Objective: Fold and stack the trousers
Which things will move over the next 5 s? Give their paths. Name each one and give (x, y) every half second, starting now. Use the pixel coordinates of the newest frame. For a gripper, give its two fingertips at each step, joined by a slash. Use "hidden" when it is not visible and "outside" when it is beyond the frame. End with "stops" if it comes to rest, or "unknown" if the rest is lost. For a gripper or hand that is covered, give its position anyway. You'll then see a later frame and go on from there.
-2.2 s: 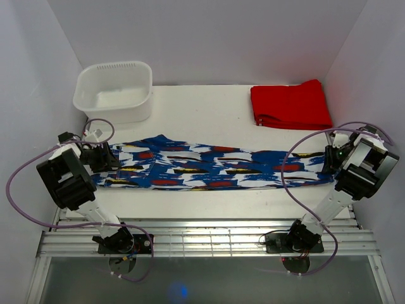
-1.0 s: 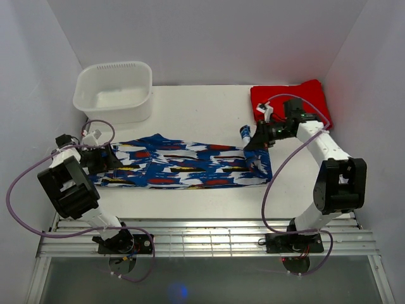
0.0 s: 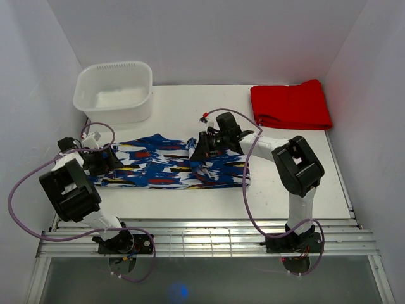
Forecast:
blue patterned trousers: (171, 164) (170, 165) (170, 165) (170, 165) (170, 165) (170, 165) (166, 165) (164, 165) stops
robot's left gripper: (108, 171)/(123, 166) (108, 163)/(123, 160) (157, 153)/(167, 155) (172, 163)/(180, 162) (179, 165)/(183, 165) (183, 158)/(183, 158) (173, 167)/(173, 167) (173, 164)/(173, 164) (172, 165)/(172, 165) (168, 165)/(168, 165) (167, 161)/(167, 161)
robot's right gripper: (191, 160)/(191, 159) (182, 156)/(189, 154) (244, 151)/(252, 151) (245, 166)/(253, 168) (244, 165)/(252, 168) (243, 164)/(251, 168) (243, 164)/(251, 168) (243, 163)/(251, 167) (238, 165)/(243, 168) (237, 165)/(242, 168) (237, 166)/(239, 168)

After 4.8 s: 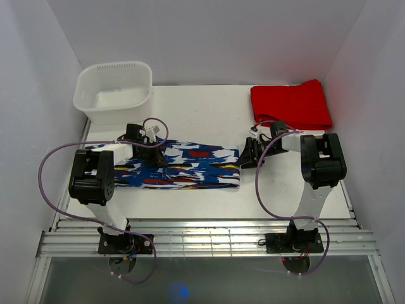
blue patterned trousers: (163, 165) (162, 164) (163, 162) (171, 162) (181, 162) stops
robot's left gripper: (168, 165)/(168, 165) (163, 159)/(163, 159) (164, 164)/(166, 163) (155, 153)/(168, 155) (160, 159)/(168, 158) (145, 155)/(153, 152) (146, 156)/(153, 152) (133, 145)/(145, 142) (99, 143)/(112, 138) (96, 158)/(104, 151) (96, 163)/(104, 156)
robot's right gripper: (235, 164)/(241, 167) (234, 164)/(240, 167) (230, 166)/(230, 166) (248, 166)/(251, 166) (251, 160)/(255, 161) (243, 178)/(246, 183) (242, 144)/(247, 145) (243, 135)/(252, 137) (279, 132)/(296, 130) (258, 170)/(269, 173) (250, 167)/(253, 169)

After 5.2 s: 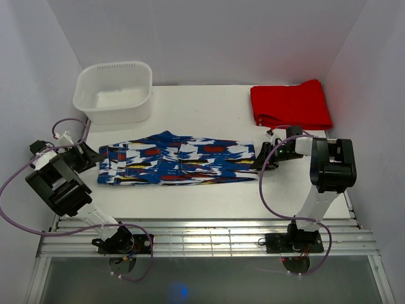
blue patterned trousers: (178, 161) (207, 162) (208, 160) (200, 160) (195, 161) (191, 162) stops
robot's left gripper: (96, 163)/(104, 157) (105, 170)/(114, 165) (135, 166)/(141, 164) (145, 167)/(146, 167) (149, 165)/(149, 165) (151, 166)/(151, 166) (152, 166)/(152, 166) (153, 167)/(153, 167) (154, 167)/(154, 167) (143, 165)/(148, 161) (150, 146)/(153, 146)
robot's right gripper: (251, 168)/(253, 169) (279, 165)/(279, 165) (274, 147)/(274, 147) (233, 147)/(233, 147) (194, 152)/(194, 152) (173, 159)/(173, 159) (162, 161)/(163, 161) (155, 163)/(155, 163) (152, 164)/(153, 164) (148, 166)/(157, 163) (198, 145)/(204, 137)

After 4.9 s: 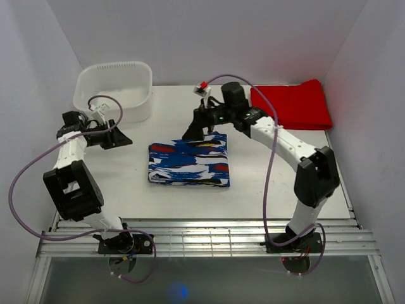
blue patterned trousers: (189, 162) (189, 162) (189, 163) (189, 162) (189, 160) (188, 159) (188, 159) (189, 154) (212, 130) (248, 101) (281, 91)
robot's left gripper: (128, 143)/(133, 142) (164, 172)/(166, 171) (152, 174)/(154, 172) (152, 142)/(155, 142) (154, 149)/(158, 146) (136, 157)/(147, 153) (146, 172)/(153, 164) (160, 165)/(160, 165) (181, 139)/(181, 139) (225, 101)/(226, 101) (224, 119)/(235, 121)
robot's right gripper: (181, 139)/(187, 130) (204, 173)/(211, 171) (207, 172)/(214, 172) (202, 138)/(207, 136) (205, 136)/(212, 136) (226, 161)/(240, 162) (215, 169)/(226, 173) (222, 166)/(223, 166) (242, 135)/(243, 135) (290, 95)/(291, 95) (321, 113)/(321, 113)

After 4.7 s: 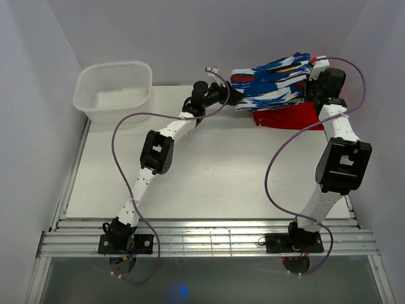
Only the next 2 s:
blue patterned trousers: (271, 84) (290, 97) stops
robot's left gripper: (236, 94)/(245, 96) (204, 120)/(215, 120) (177, 121)/(190, 121) (145, 140)/(161, 142) (139, 157)/(156, 160)
robot's right gripper: (307, 91)/(308, 91) (322, 111)/(323, 111) (320, 97)/(340, 94) (297, 121)/(317, 115) (279, 171)/(296, 166)

